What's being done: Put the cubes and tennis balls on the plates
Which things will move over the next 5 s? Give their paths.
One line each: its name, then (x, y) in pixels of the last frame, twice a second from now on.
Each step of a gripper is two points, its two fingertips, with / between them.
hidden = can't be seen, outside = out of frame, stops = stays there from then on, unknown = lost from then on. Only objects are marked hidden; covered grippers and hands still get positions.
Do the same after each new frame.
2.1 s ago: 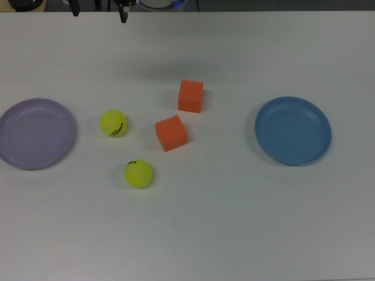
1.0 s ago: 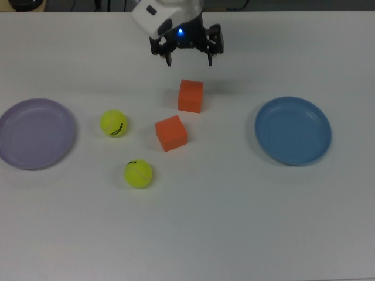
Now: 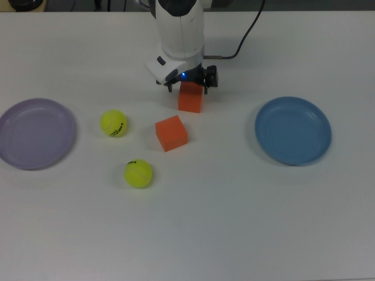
orange cube: (191, 96) (191, 96) (195, 98) (222, 100) (268, 112) (288, 126) (293, 127) (292, 130) stops
gripper: (173, 90)/(205, 92) (177, 93)/(209, 95) (184, 101)/(208, 103) (209, 102)/(233, 103) (255, 115)/(280, 115) (277, 130)/(300, 129) (282, 122)/(316, 120) (258, 106)/(295, 105) (188, 112)/(225, 105) (160, 121)/(195, 111) (148, 126)/(181, 117)

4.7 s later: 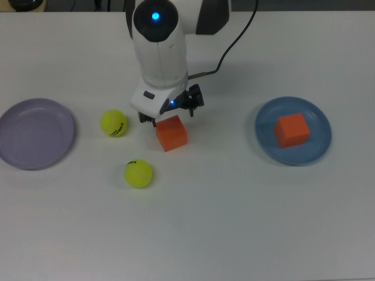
orange cube: (171, 133) (171, 134) (173, 137) (176, 140) (189, 138) (214, 130) (272, 111) (292, 107) (294, 111) stops
gripper: (157, 124)/(191, 115) (146, 128)/(179, 119) (154, 133)/(186, 123) (162, 136)/(193, 126) (170, 141)/(192, 134) (201, 128)/(224, 122) (258, 109)/(282, 102) (280, 106)/(302, 97) (280, 110)/(302, 103) (276, 111)/(310, 101) (258, 92)/(298, 86)

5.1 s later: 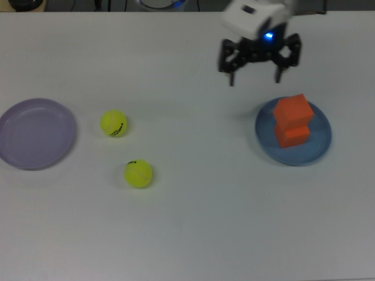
yellow tennis ball: (114, 124) (114, 124) (114, 124) (114, 124) (112, 123) (109, 123) (82, 121) (51, 119) (54, 122) stops
gripper: (233, 83)/(275, 80) (137, 84)/(177, 86) (107, 102)/(142, 106) (97, 115)/(130, 120) (95, 116)/(127, 121) (101, 120)/(124, 124) (72, 119)/(95, 125) (42, 114)/(64, 122) (32, 119)/(63, 130) (66, 137)/(100, 144) (111, 153)/(146, 156)

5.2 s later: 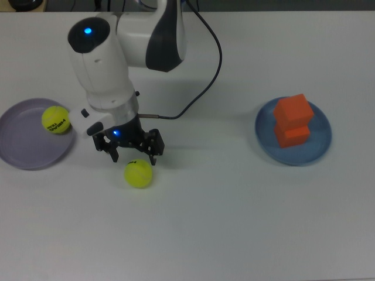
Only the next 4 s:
yellow tennis ball: (138, 173) (136, 173) (124, 174) (38, 144) (22, 136) (33, 138) stops
gripper: (118, 160)/(153, 163) (119, 170)/(152, 174) (117, 173)/(142, 177) (29, 139)/(51, 148) (19, 132)/(39, 142) (24, 122)/(52, 134) (57, 107)/(91, 116) (80, 74)/(120, 79) (80, 64)/(121, 69)

